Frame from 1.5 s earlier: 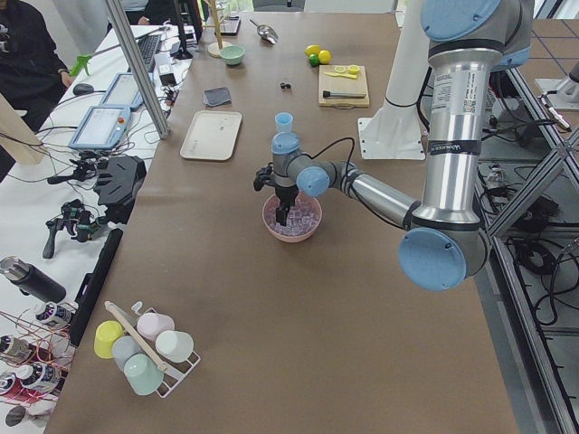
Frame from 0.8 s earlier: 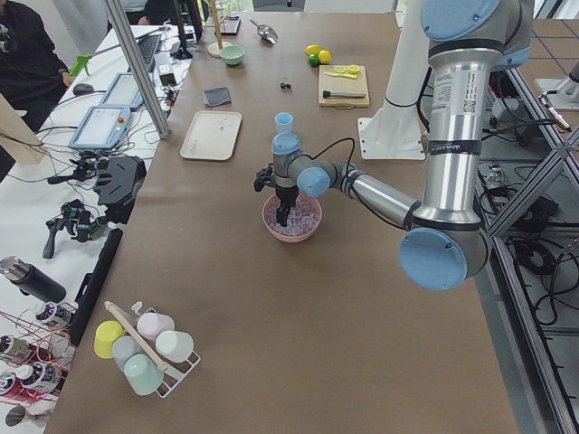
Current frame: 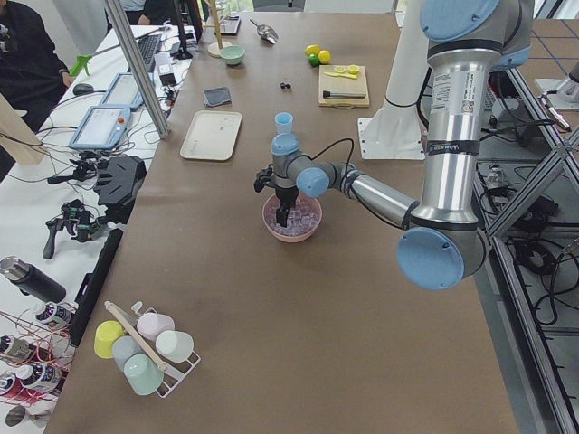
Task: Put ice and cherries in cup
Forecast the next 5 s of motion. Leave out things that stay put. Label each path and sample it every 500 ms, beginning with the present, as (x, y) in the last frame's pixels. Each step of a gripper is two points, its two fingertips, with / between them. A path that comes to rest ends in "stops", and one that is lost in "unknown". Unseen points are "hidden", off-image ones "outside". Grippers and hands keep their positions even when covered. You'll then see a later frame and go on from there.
clear ice cube: (282, 225) (285, 222) (288, 219) (290, 216) (280, 178) (275, 146) (280, 131) (284, 115) (286, 117) (286, 119) hidden
robot's left gripper: (284, 226)/(292, 209) (287, 224)/(291, 214) (289, 221)/(291, 216) (293, 218)/(295, 213) (287, 189)/(289, 184) (274, 141)/(276, 136) (284, 122)/(286, 118) (285, 114)/(287, 110) (285, 117)/(287, 113) (285, 118)/(291, 104) (268, 116)/(274, 98)

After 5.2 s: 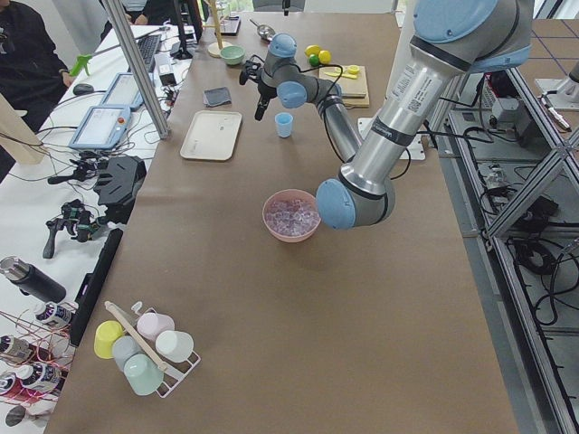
robot's left gripper: (258, 120)/(265, 103) (246, 128)/(256, 110) (242, 129)/(253, 111) stops
robot's right gripper: (287, 17)/(285, 11) (283, 41)/(281, 33) (283, 62)/(281, 54) (286, 76)/(285, 67) (289, 83)/(288, 74) (289, 86)/(288, 78) (288, 87)/(287, 78) (286, 85)/(286, 81) (286, 83)/(286, 83) (285, 79)/(285, 79) (279, 78)/(279, 78)

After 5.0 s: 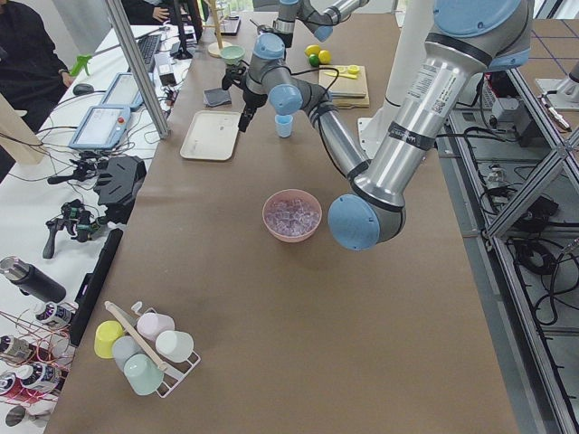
robot's left gripper: (243, 131)/(253, 114) (243, 132)/(253, 114) (243, 131)/(254, 113) (244, 132)/(254, 114) (245, 132)/(255, 114) (245, 132)/(255, 114) (243, 133)/(253, 115) (229, 143)/(239, 125) (213, 175)/(222, 156) (203, 233)/(216, 209) (226, 302)/(237, 270)
robot's right gripper: (279, 77)/(279, 77) (278, 89)/(278, 89) (281, 100)/(281, 100) (277, 108)/(277, 108) (283, 114)/(283, 114) (285, 114)/(285, 113) (282, 101)/(284, 97) (271, 62)/(275, 59) (273, 47)/(273, 42) (280, 23)/(279, 15) (297, 2)/outside

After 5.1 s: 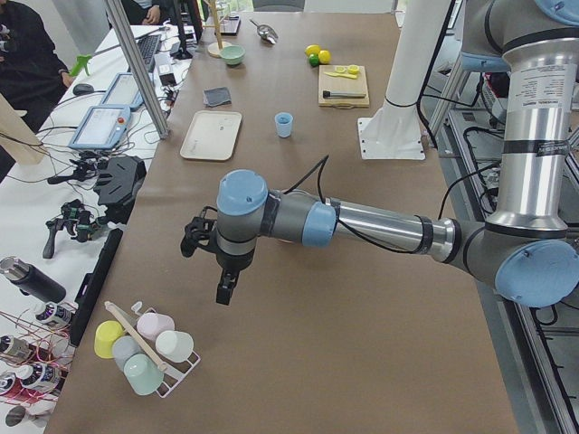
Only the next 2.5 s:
robot's left gripper: (231, 311)/(241, 279) (246, 332)/(253, 298) (242, 326)/(249, 292) (241, 319)/(247, 286) stops

